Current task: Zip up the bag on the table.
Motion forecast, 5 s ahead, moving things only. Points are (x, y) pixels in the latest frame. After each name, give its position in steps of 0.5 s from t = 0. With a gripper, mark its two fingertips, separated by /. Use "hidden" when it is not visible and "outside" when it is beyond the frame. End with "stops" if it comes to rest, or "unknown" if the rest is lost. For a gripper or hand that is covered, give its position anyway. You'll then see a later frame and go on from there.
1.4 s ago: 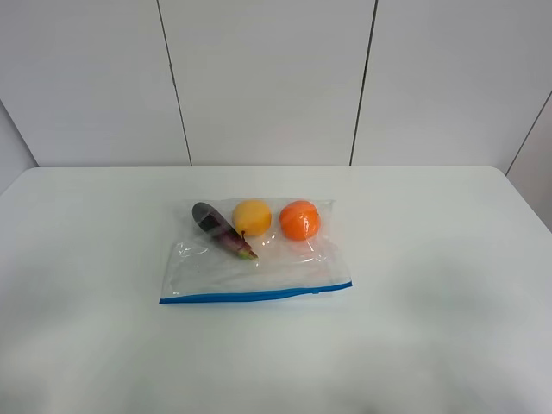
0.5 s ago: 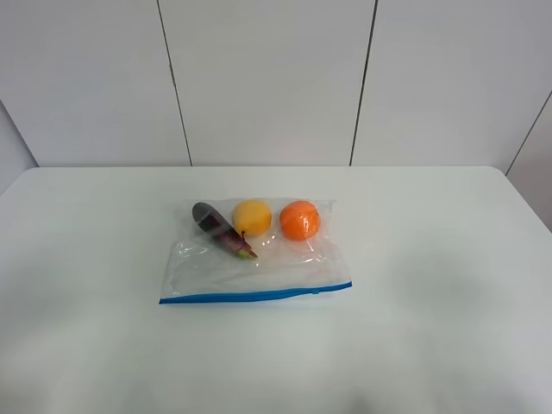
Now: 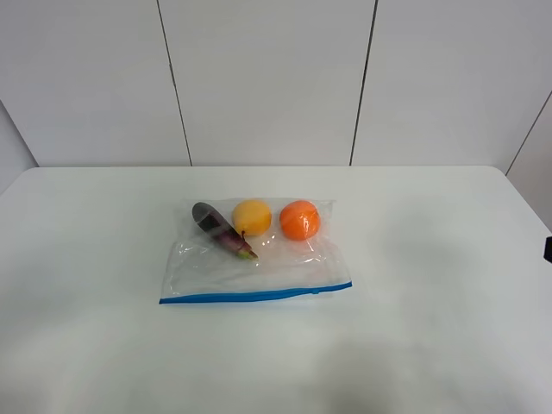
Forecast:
clear zip bag of produce: (255, 250) (255, 250) (255, 250) (255, 250) (255, 250) (255, 250) (255, 250) (255, 250) (255, 250) (255, 250) (254, 238)
right gripper: (544, 256)/(550, 262) (491, 259)/(516, 269) (439, 263)/(481, 275) (396, 276)/(438, 291) (368, 270)/(401, 290) (327, 270)/(356, 290) (317, 275)/(343, 292) (324, 283)/(337, 292) (327, 284)/(335, 290) (330, 285)/(333, 288) (330, 259)/(332, 262)

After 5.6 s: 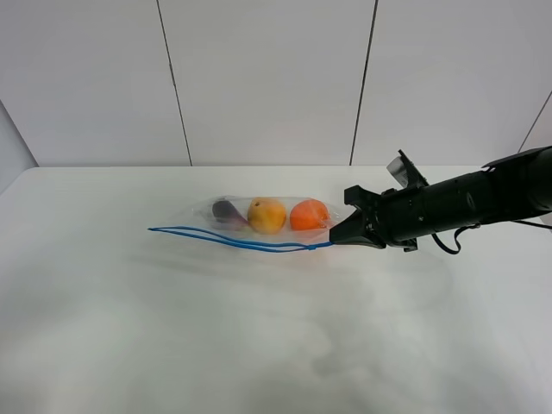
right gripper: (329, 240)/(332, 243) (323, 218)/(326, 221) (324, 217)/(327, 221) (324, 218)/(327, 222) (324, 218)/(327, 222) (325, 219)/(328, 223) stops

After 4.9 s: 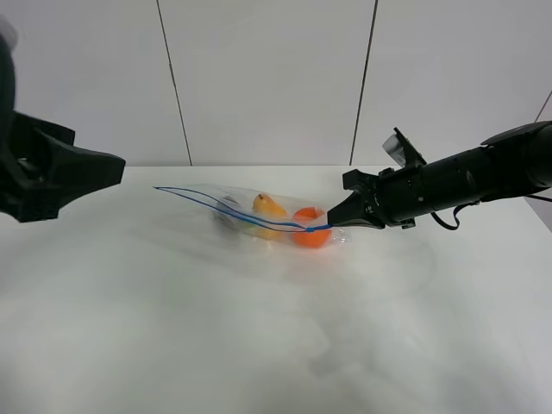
left gripper: (124, 161)/(122, 179) (136, 169)/(167, 202) (166, 189)/(203, 226) (219, 222)/(250, 265) (260, 231)/(286, 275) (284, 230)/(307, 272) (301, 224)/(320, 265) (305, 221)/(324, 260) (307, 226)/(326, 266) (311, 225)/(329, 259) (313, 228)/(328, 254)
right gripper: (327, 223)/(329, 226) (328, 223)/(330, 227) (328, 224)/(331, 227) (329, 225)/(331, 228) (329, 225)/(331, 229) (330, 227)/(333, 231) (331, 230)/(334, 233) stops

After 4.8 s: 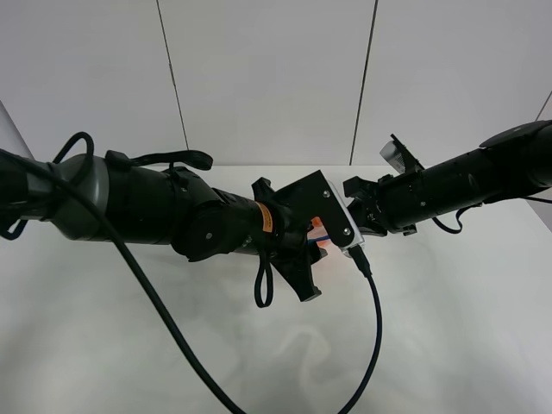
left gripper: (312, 228)/(327, 254) (316, 229)/(329, 253) (315, 231)/(325, 249) (314, 234)/(320, 245) (310, 235)/(313, 241) (295, 233)/(298, 238) (276, 228)/(278, 233) (252, 221)/(254, 225) (229, 215)/(230, 219) (214, 212)/(216, 216) (205, 210)/(206, 213)
right gripper: (332, 233)/(335, 236) (332, 233)/(335, 236) (331, 233)/(333, 236) (330, 232)/(332, 236) (328, 231)/(331, 235) (326, 229)/(328, 233) stops

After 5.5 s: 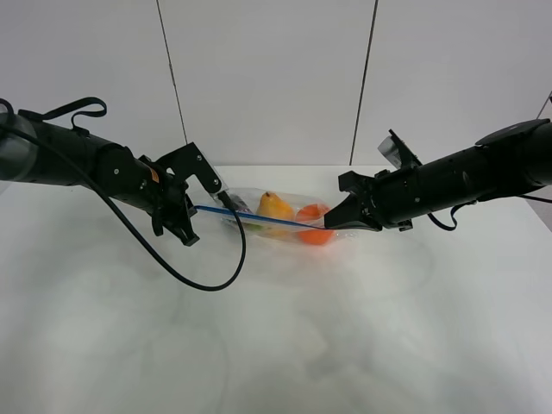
left gripper: (195, 208)/(197, 211) (192, 208)/(193, 211) (191, 208)/(192, 211) (187, 207)/(189, 211) (184, 207)/(185, 211) (180, 206)/(182, 210) (177, 205)/(180, 213) (175, 207)/(177, 219) (167, 211)/(166, 226) (124, 209)/(117, 226) (71, 170)/(63, 189)
right gripper: (324, 226)/(327, 229) (326, 227)/(329, 230) (326, 228)/(329, 231) (326, 227)/(329, 231) (326, 227)/(329, 230) (327, 228)/(330, 232) (330, 230)/(332, 233) (332, 232)/(334, 235) (333, 233)/(336, 237) stops

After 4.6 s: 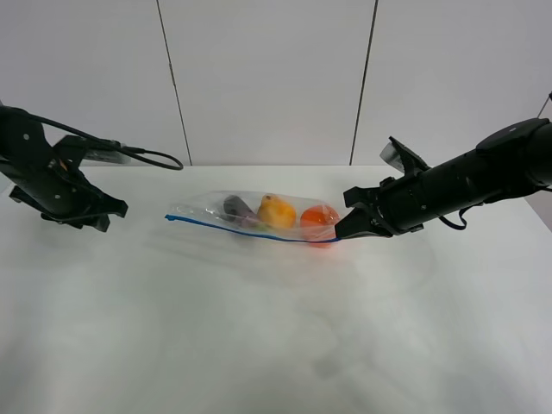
left gripper: (116, 204)/(108, 223) (66, 166)/(58, 184) (34, 135)/(25, 156) outside outside outside outside outside outside outside outside

